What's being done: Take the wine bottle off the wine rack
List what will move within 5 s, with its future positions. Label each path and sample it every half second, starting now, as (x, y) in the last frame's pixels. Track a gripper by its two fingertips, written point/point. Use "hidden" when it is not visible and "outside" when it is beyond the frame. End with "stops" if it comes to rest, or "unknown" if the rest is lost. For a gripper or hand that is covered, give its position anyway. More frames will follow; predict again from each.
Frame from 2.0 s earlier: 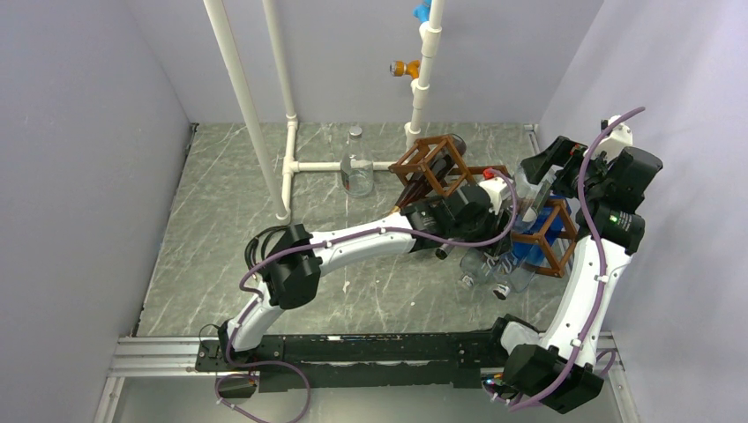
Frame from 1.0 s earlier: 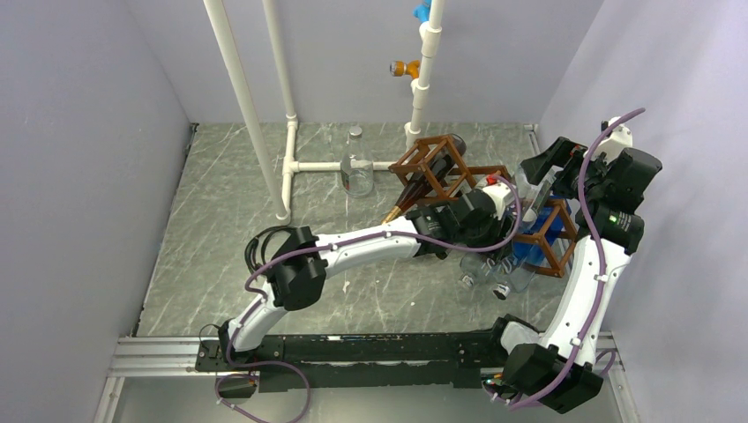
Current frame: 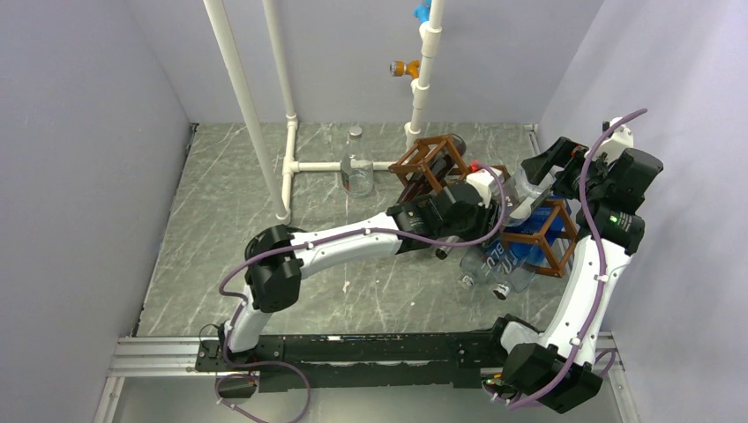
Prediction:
robot's left gripper: (489, 230)/(500, 236) (485, 227)/(495, 233) (476, 229)/(485, 236) (473, 229)/(482, 235) (471, 228)/(480, 234) (472, 228)/(480, 234) (472, 227)/(480, 233) (470, 227)/(478, 234) stops
robot's right gripper: (526, 161)/(557, 172) (517, 165)/(548, 170) (510, 186)/(542, 163) (511, 221)/(531, 183) (509, 191)/(543, 173) (534, 162)/(568, 175) (522, 169)/(550, 186) (518, 170)/(545, 184) (517, 172)/(543, 184) (516, 169)/(542, 180) (512, 166)/(538, 175)

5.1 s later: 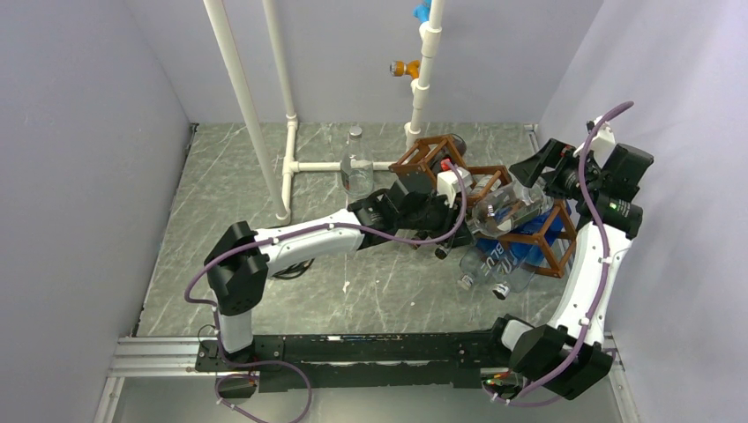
clear glass bottle with dark label: (507, 209) (500, 203) (492, 196) (483, 191) (475, 185) (466, 179) (451, 182) (436, 184) (419, 191) (402, 203) (380, 213)
robot's left gripper: (468, 233)/(475, 240) (465, 233)/(472, 240) (458, 212)/(467, 219) (454, 202)/(463, 209) (448, 190)/(457, 197) (439, 185)/(448, 192) (427, 187)/(437, 194) (412, 195)/(422, 201) (392, 204)/(403, 210) (375, 217)/(386, 223) (355, 233)/(366, 238)
robot's right gripper: (510, 166)/(537, 175) (503, 164)/(529, 170) (501, 161)/(525, 168) (495, 159)/(517, 167) (488, 154)/(508, 163) (479, 152)/(496, 162) (465, 151)/(480, 161) (448, 153)/(462, 163) (421, 164)/(435, 172) (399, 176)/(415, 183) (373, 190)/(391, 195)

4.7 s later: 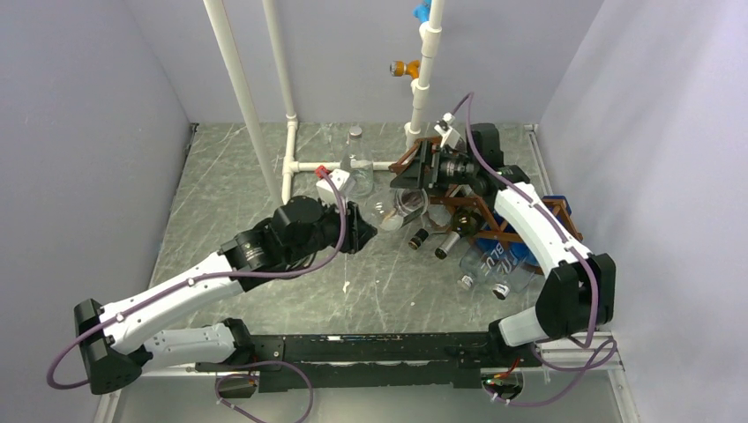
clear glass bottle with dark label: (393, 209) (371, 216) (354, 225) (346, 237) (341, 249) (339, 255) (337, 261) stops
robot's left gripper: (367, 225)/(377, 230) (346, 234)/(356, 239) (331, 246)/(342, 250) (323, 260)/(333, 265) (316, 274)/(326, 278) (312, 286)/(322, 289) (311, 291)/(321, 295) (310, 290)/(320, 294) stops
robot's right gripper: (389, 184)/(405, 189) (361, 191)/(379, 194) (342, 202)/(361, 203) (329, 217)/(350, 214) (321, 233)/(343, 229) (317, 246)/(338, 241) (315, 252)/(337, 246) (311, 248)/(333, 239) (310, 247)/(332, 237) (308, 250)/(329, 245) (308, 247)/(329, 244)

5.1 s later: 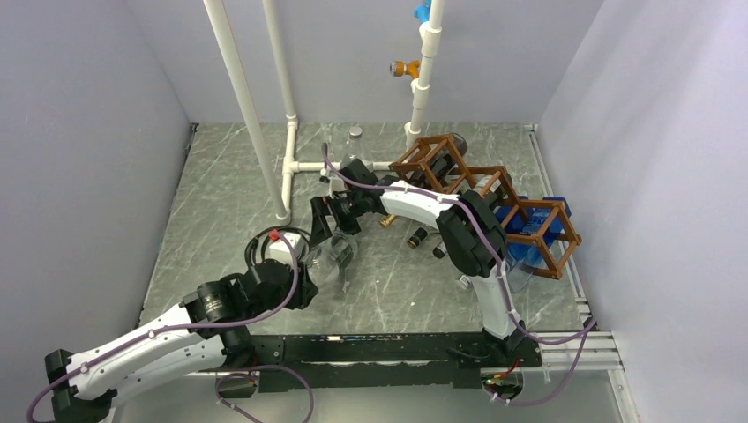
clear glass bottle with dark label: (332, 258) (332, 258) (341, 263) (340, 268) (338, 269) (338, 259) (339, 243) (337, 220) (325, 196) (318, 178) (318, 170)
robot's left gripper: (306, 285)/(317, 288) (306, 284)/(317, 287) (313, 280)/(324, 284) (312, 276)/(323, 279) (310, 269)/(321, 273) (316, 255)/(327, 260) (324, 237)/(335, 243) (327, 210)/(338, 215) (310, 188)/(322, 191) (307, 168)/(318, 171) (307, 162)/(318, 165)
robot's right gripper: (308, 246)/(330, 243) (308, 245)/(330, 243) (307, 241)/(329, 238) (300, 226)/(319, 217) (301, 204)/(319, 187) (338, 171)/(356, 148) (396, 167)/(410, 137) (425, 170)/(441, 140) (436, 172)/(451, 144) (447, 167)/(462, 142) (452, 164)/(468, 140)

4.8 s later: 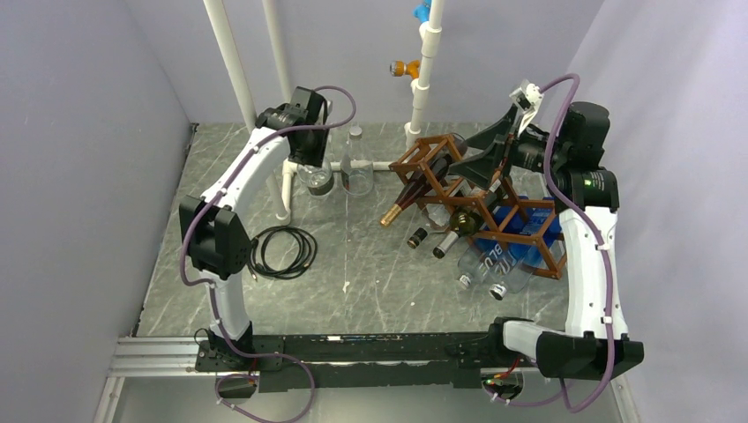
robot's left gripper: (307, 164)/(318, 166) (306, 149)/(321, 152) (304, 132)/(325, 138) (305, 138)/(332, 146) (323, 169)/(349, 179) (341, 193)/(360, 205) (361, 206)/(377, 216) (368, 200)/(388, 213) (378, 189)/(397, 204) stops
robot's right gripper: (450, 166)/(465, 141) (454, 163)/(469, 140) (456, 162)/(471, 140) (466, 164)/(482, 142) (469, 191)/(486, 161) (469, 205)/(487, 173) (471, 209)/(490, 179) (472, 209)/(491, 181) stops

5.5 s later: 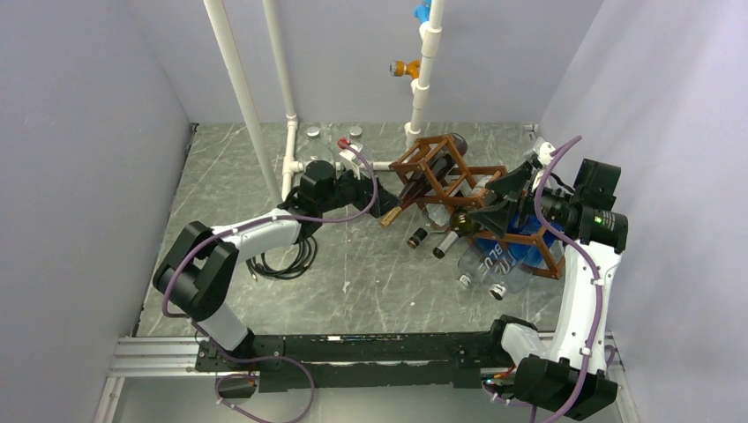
dark wine bottle with gold foil: (428, 175) (428, 175) (428, 175) (428, 175) (428, 175) (426, 176) (425, 178) (422, 180) (415, 186) (409, 192) (403, 197)
robot's left gripper: (383, 188)/(401, 201) (386, 187)/(404, 201) (393, 201)/(410, 213) (400, 201)/(414, 210) (405, 203)/(417, 211) (406, 203)/(415, 208) (406, 204)/(414, 208) (401, 207)/(409, 212) (393, 214)/(401, 218) (386, 221)/(393, 226) (380, 226)/(388, 231)
robot's right gripper: (469, 212)/(486, 185) (469, 212)/(486, 185) (469, 211)/(486, 184) (469, 211)/(485, 185) (469, 211)/(485, 185) (469, 211)/(485, 185) (469, 211)/(485, 185) (469, 211)/(485, 185) (468, 212)/(485, 186) (468, 211)/(485, 185) (447, 211)/(458, 180)

